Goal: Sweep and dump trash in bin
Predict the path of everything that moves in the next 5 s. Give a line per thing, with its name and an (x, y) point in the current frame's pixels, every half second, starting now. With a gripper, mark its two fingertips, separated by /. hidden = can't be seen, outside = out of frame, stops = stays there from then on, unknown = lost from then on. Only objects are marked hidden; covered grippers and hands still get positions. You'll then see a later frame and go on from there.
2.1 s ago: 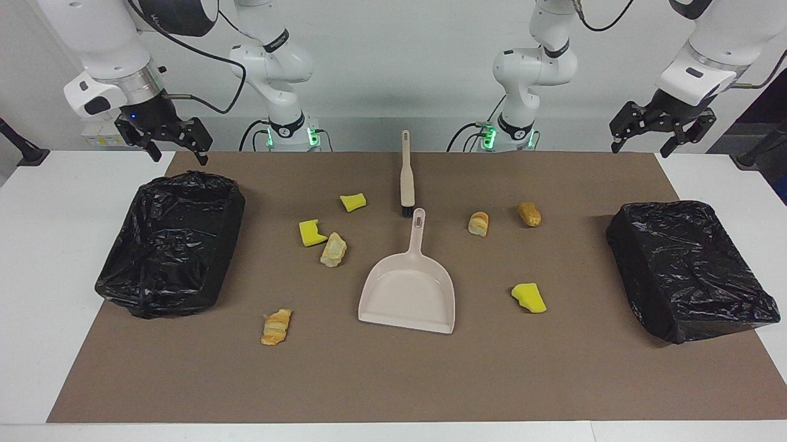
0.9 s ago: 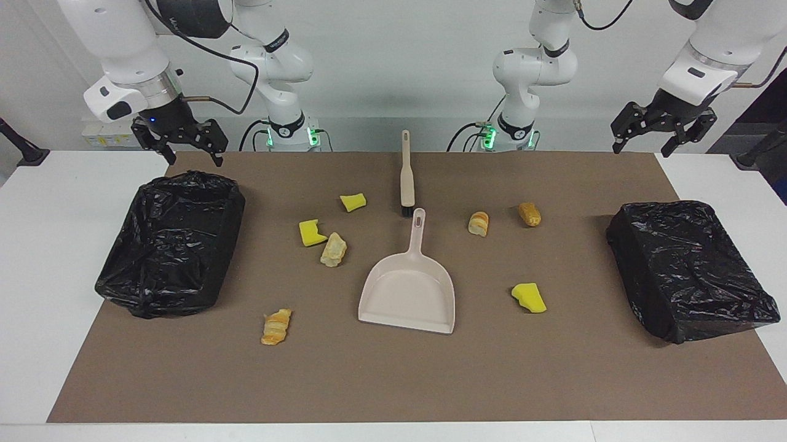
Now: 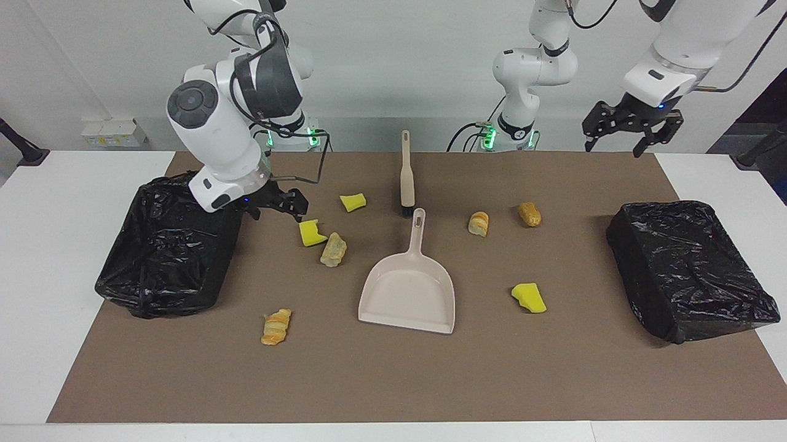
beige dustpan: (408, 286) (408, 286) (408, 286) (408, 286) (406, 288) (397, 289) (396, 289) (383, 278) (378, 251) (390, 241) (392, 239)
beige hand brush: (407, 179) (407, 179) (407, 179) hidden hidden hidden (416, 180) (445, 187) (466, 199) (484, 222) (523, 261)
small striped bread piece: (478, 223) (478, 223) (478, 223) (478, 223) (478, 223) (478, 223) (478, 223) (478, 223) (478, 223) (494, 239) (500, 246)
robot's left gripper: (591, 148)/(636, 153) (494, 135)/(532, 142) (429, 135)/(462, 141) (401, 147)/(430, 151) (398, 154)/(424, 156) (403, 155)/(416, 156) (409, 155)/(416, 155) (446, 154)/(454, 155) (469, 169)/(478, 171) (486, 192)/(495, 195) (527, 229)/(536, 232)
robot's right gripper: (259, 217)/(298, 219) (325, 232)/(361, 239) (382, 230)/(415, 241) (410, 229)/(440, 239) (409, 236)/(425, 241) (406, 237)/(418, 240) (370, 237)/(383, 234) (337, 238)/(347, 231) (325, 233)/(330, 223) (344, 231)/(345, 220) (345, 232)/(347, 221)

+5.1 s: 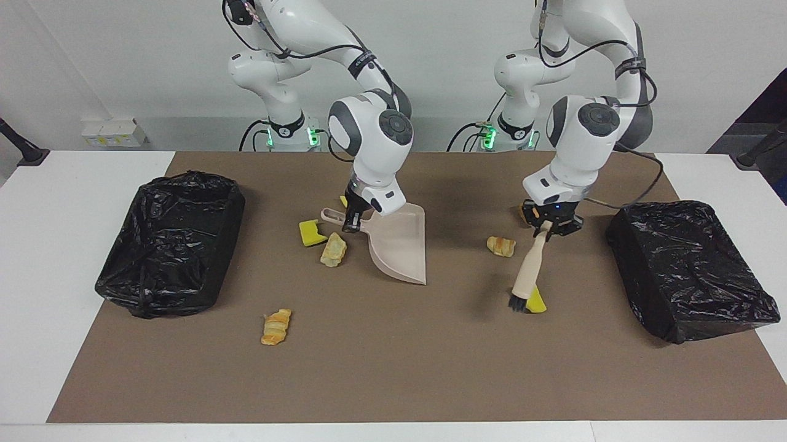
beige hand brush: (530, 268) (561, 305) (557, 291) (541, 273) (530, 252) (545, 230) (565, 208) (560, 199) (528, 215) (495, 232) (458, 225)
yellow sponge piece: (529, 297) (529, 297) (522, 290) (507, 276) (492, 262) (486, 259) (486, 259) (486, 259) (485, 260) (473, 265) (446, 270)
small striped bread piece: (500, 247) (500, 247) (500, 247) (500, 247) (500, 247) (500, 247) (500, 247) (500, 247) (497, 247) (478, 247) (439, 241)
brown bread roll: (530, 214) (530, 214) (530, 214) (530, 214) (530, 214) (530, 214) (530, 214) (528, 214) (513, 218) (478, 222) (448, 217)
robot's left gripper: (538, 236)/(547, 240) (587, 280)/(596, 286) (579, 260)/(587, 266) (567, 246)/(575, 252) (545, 222)/(552, 227) (549, 195)/(559, 197) (565, 173)/(574, 171) (532, 170)/(539, 166) (503, 196)/(510, 193) (484, 205)/(492, 204) (454, 200)/(462, 200)

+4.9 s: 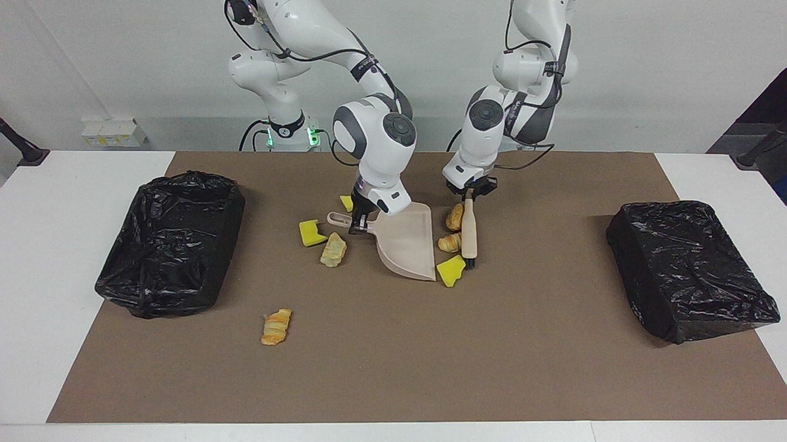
beige dustpan: (400, 237) (400, 238) (400, 239) (400, 241) (400, 241) (400, 241) (400, 241) (399, 242) (377, 241) (338, 235) (278, 232)
beige hand brush: (469, 227) (445, 216) (441, 200) (448, 194) (457, 204) (433, 214) (417, 207) (432, 200) (440, 203) stops
yellow sponge piece: (451, 270) (437, 268) (431, 267) (427, 266) (427, 266) (424, 266) (406, 263) (405, 263) (382, 266) (343, 263) (279, 262)
small striped bread piece: (450, 243) (420, 239) (402, 238) (391, 237) (391, 237) (391, 237) (389, 241) (388, 241) (365, 242) (327, 238) (267, 235)
brown bread roll: (456, 217) (439, 218) (440, 219) (440, 220) (434, 221) (414, 224) (399, 221) (401, 224) (379, 224) (341, 217) (283, 213)
robot's left gripper: (463, 200)/(471, 200) (421, 193)/(430, 194) (412, 177)/(420, 178) (445, 155)/(453, 154) (440, 180)/(448, 178) (413, 192)/(421, 190) (404, 175)/(412, 174) (419, 170)/(427, 169) (430, 169)/(438, 168) stops
robot's right gripper: (352, 234)/(353, 224) (351, 234)/(352, 224) (349, 238)/(350, 229) (350, 239)/(351, 229) (350, 239)/(351, 229) (350, 239)/(351, 229) (350, 239)/(351, 229) (350, 238)/(352, 228) (331, 245)/(332, 234) (285, 241)/(286, 230) (210, 235)/(214, 223)

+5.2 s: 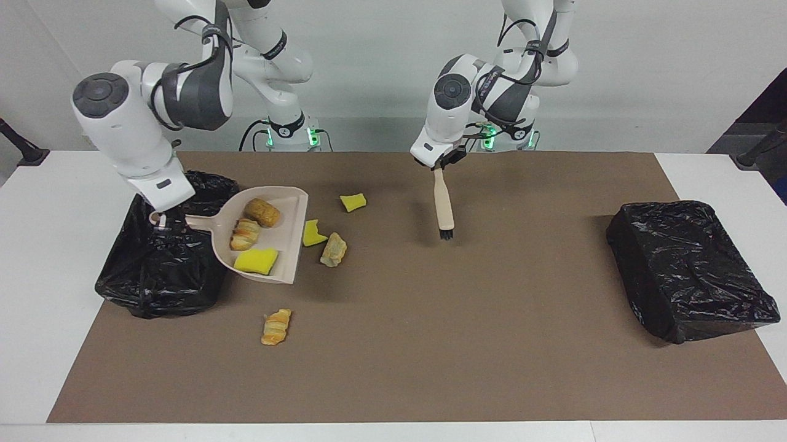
beige dustpan: (256, 232) (170, 216) (140, 217) (144, 223) (125, 207) (138, 213) (186, 237) (247, 263) (292, 269) (312, 268) (323, 266)
beige hand brush: (443, 201) (443, 200) (442, 197) (438, 194) (438, 194) (438, 194) (438, 194) (438, 196) (440, 201) (445, 190) (445, 177)
yellow sponge piece: (256, 262) (166, 245) (139, 246) (161, 259) (177, 263) (182, 264) hidden (182, 264) stops
small striped bread piece: (245, 235) (157, 219) (127, 218) (152, 231) (184, 243) (193, 247) hidden (193, 247) stops
brown bread roll: (262, 212) (177, 198) (150, 200) (176, 215) (201, 218) (205, 221) hidden (205, 221) stops
robot's left gripper: (432, 168)/(440, 168) (433, 168)/(441, 168) (431, 165)/(439, 165) (429, 160)/(437, 159) (429, 160)/(437, 160) (429, 161)/(437, 161) (428, 162)/(436, 162) (429, 163)/(437, 163) (427, 172)/(436, 172) (436, 158)/(444, 158) (435, 148)/(443, 148)
robot's right gripper: (183, 233)/(188, 220) (79, 213)/(85, 202) (55, 207)/(61, 195) (73, 211)/(79, 199) (42, 187)/(48, 175) (58, 195)/(66, 183) (117, 209)/(128, 199) (204, 216)/(217, 209) (271, 217)/(284, 213) (296, 214)/(308, 211) (305, 214)/(317, 211)

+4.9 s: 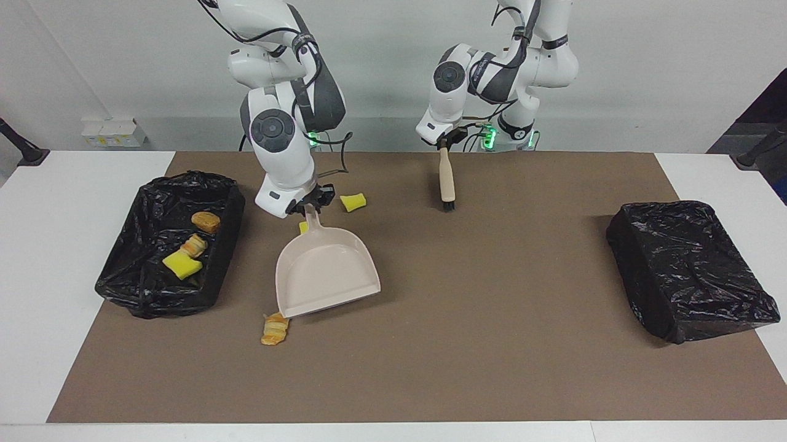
beige dustpan: (323, 266) (330, 267) (356, 271) (381, 276) (429, 285) (438, 291) stops
beige hand brush: (446, 176) (440, 179) (434, 179) (434, 179) hidden hidden (434, 179) (434, 179) (433, 179) (428, 180) (420, 181)
robot's left gripper: (437, 148)/(445, 147) (434, 151)/(449, 151) (444, 162)/(475, 162) (521, 167)/(559, 172) (584, 154)/(629, 160) (587, 148)/(632, 154) (587, 149)/(633, 154) (588, 149)/(634, 154) (592, 151)/(637, 156) stops
robot's right gripper: (305, 214)/(317, 211) (316, 213)/(328, 212) (346, 218)/(358, 216) (378, 221)/(389, 220) (426, 235)/(438, 235) (431, 239)/(450, 239) (414, 198)/(448, 200) (425, 164)/(455, 167) (420, 149)/(445, 154) (432, 149)/(440, 151) (432, 150)/(440, 152)

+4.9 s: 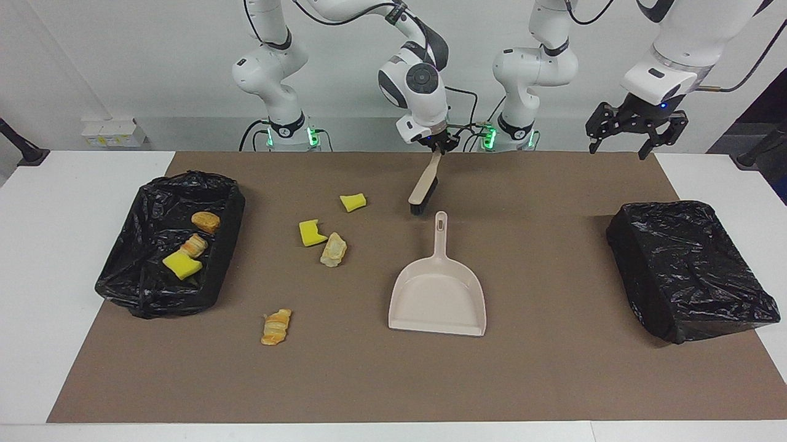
beige dustpan: (438, 291) (438, 291) (438, 291) (438, 291) (438, 291) (438, 291) (440, 292) (455, 270) (451, 245) (436, 241) (427, 240)
beige hand brush: (425, 182) (371, 185) (303, 207) (247, 249) (231, 300) (262, 310) (300, 287) (340, 259) (318, 238) (296, 223) (295, 219)
orange striped croissant: (277, 327) (277, 327) (277, 327) (277, 327) (277, 327) (285, 318) (319, 290) (359, 262) (368, 257) stops
pale bread chunk: (333, 250) (333, 250) (333, 250) (333, 250) (333, 250) (333, 250) (333, 250) (344, 241) stops
robot's left gripper: (595, 150)/(640, 155) (599, 155)/(645, 160) (593, 154)/(640, 160) (487, 192)/(527, 200) (433, 231)/(467, 238) (426, 237)/(450, 241) (440, 241)/(451, 243) (483, 227)/(494, 233) (496, 213)/(501, 222) (482, 218)/(485, 227) (472, 219)/(475, 228)
robot's right gripper: (435, 151)/(443, 153) (386, 142)/(394, 144) (305, 165)/(315, 167) (234, 213)/(245, 212) (207, 264)/(218, 262) (238, 275)/(248, 272) (267, 259)/(275, 254) (318, 225)/(326, 222) (306, 201)/(315, 199) (295, 185)/(304, 186) (302, 184)/(310, 186)

